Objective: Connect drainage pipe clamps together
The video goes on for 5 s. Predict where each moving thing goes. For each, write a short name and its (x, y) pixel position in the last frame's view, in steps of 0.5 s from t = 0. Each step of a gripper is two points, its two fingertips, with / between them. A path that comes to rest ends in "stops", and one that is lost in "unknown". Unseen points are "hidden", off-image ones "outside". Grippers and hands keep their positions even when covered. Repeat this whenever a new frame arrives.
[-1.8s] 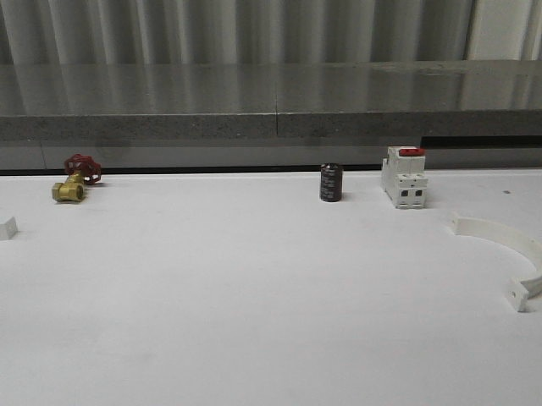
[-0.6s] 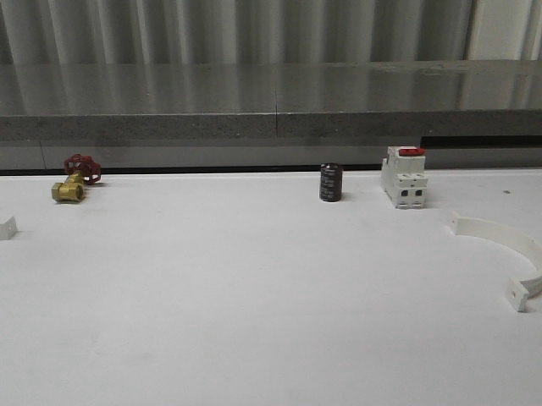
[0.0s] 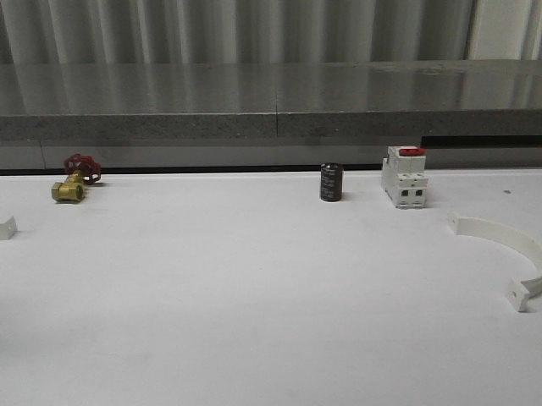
white half-ring pipe clamp: (7, 228) (8, 228) (9, 228) (9, 223) (59, 184) (152, 232) (173, 251) stops
robot's left gripper: outside outside outside outside (3, 178)/(20, 177) (130, 237)/(145, 235) (129, 239)/(161, 235) (92, 106)/(93, 106) outside outside outside

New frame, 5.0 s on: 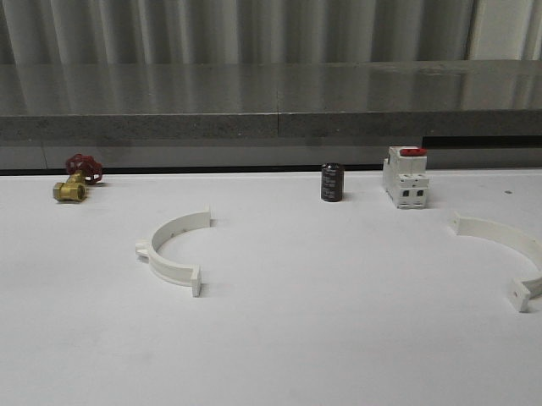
white half-ring pipe clamp: (508, 257) (508, 257) (508, 257) (508, 257) (506, 257) (479, 230) (410, 201) (321, 209) (272, 235) (246, 250) (231, 250)
robot's right gripper: outside outside outside outside (529, 264)/outside (531, 244)/outside (425, 219)/(448, 222) (336, 212)/(356, 216) (275, 240)/(294, 242) (270, 251)/(288, 252) (245, 249)/(267, 252)

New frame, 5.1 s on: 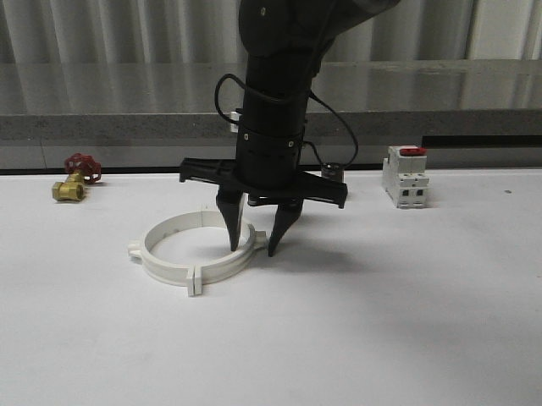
robot's right gripper: (239, 247)/(268, 252) (236, 208)/(274, 210) (345, 127)/(345, 127) (533, 78)/(533, 78) outside outside outside outside outside stops

